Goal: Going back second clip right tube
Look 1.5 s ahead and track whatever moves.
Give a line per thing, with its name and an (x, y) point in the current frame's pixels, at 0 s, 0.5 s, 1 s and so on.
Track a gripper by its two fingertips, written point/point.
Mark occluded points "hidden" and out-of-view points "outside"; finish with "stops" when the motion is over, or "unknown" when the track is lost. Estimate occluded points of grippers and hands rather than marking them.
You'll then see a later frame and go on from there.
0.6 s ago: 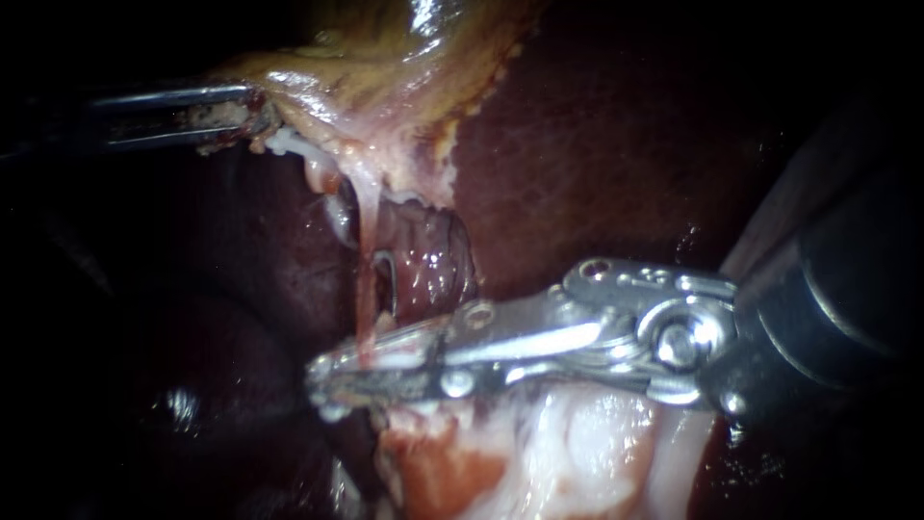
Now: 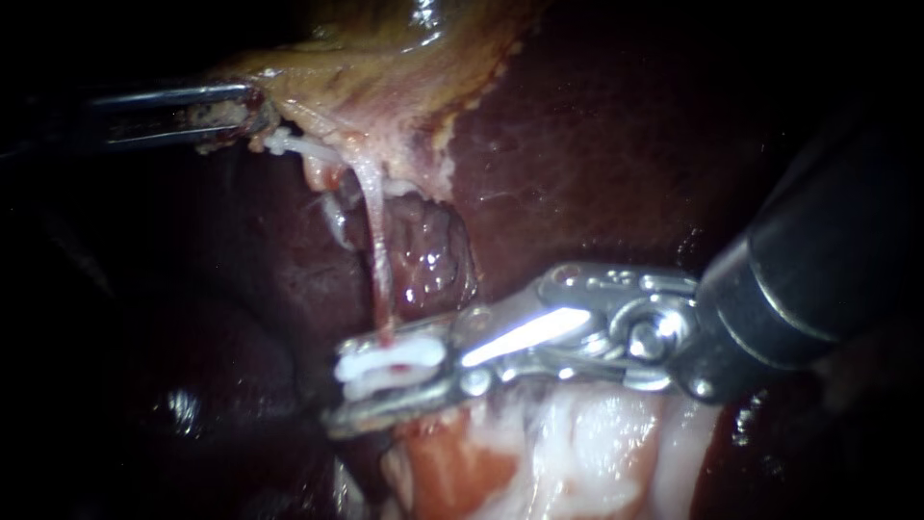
white surgical clip: (390, 358) (405, 328) (407, 324) (437, 342)
yellow-green gallbladder: (387, 69) (387, 69) (387, 69) (430, 84)
thin pink tube: (380, 260) (393, 248) (394, 248) (437, 277)
left gripper: (263, 91)/(267, 121) (263, 91)/(267, 121) (263, 91)/(267, 121) (329, 130)/(335, 162)
right gripper: (339, 347)/(325, 428) (451, 278)/(423, 365) (570, 259)/(566, 352) (588, 257)/(563, 358)

